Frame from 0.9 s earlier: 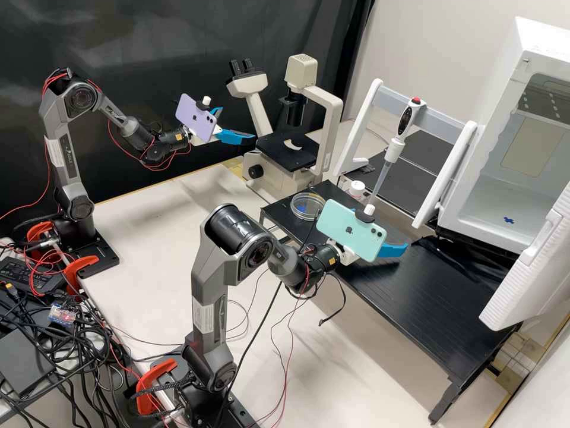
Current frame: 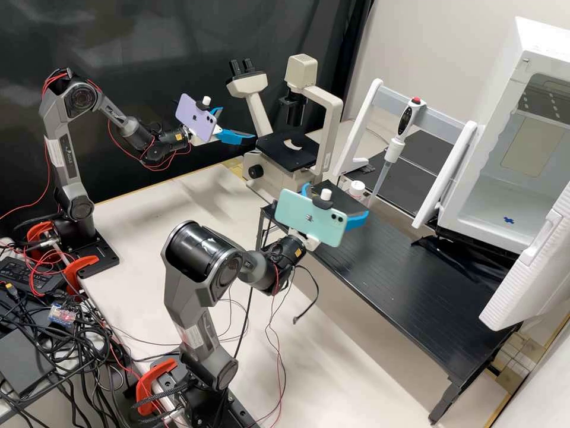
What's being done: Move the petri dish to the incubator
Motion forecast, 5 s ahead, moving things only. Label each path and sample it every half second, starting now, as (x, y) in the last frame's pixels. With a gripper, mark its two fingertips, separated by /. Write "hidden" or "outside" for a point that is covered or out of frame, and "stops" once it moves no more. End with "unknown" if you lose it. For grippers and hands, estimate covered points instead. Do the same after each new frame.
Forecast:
clear petri dish: (307, 206) (307, 206) (307, 206) (309, 206) (312, 206) (325, 212) (344, 221) (363, 230) (437, 238) (491, 233) (509, 225)
robot's right gripper: (363, 216)/(316, 191) (324, 213)/(276, 198) (334, 219)/(287, 201) (329, 215)/(298, 202) (329, 217)/(298, 204) (329, 217)/(298, 204) (335, 217)/(304, 204) (379, 242)/(348, 222) (455, 251)/(423, 225) (508, 248)/(475, 222) (530, 237)/(497, 213)

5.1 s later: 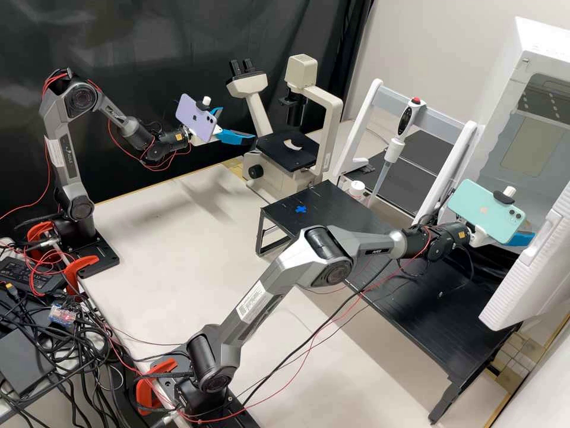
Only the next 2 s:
robot's right gripper: (531, 236)/(498, 212) (544, 235)/(497, 202) (538, 245)/(492, 211) (534, 258)/(487, 220) (487, 255)/(437, 214)

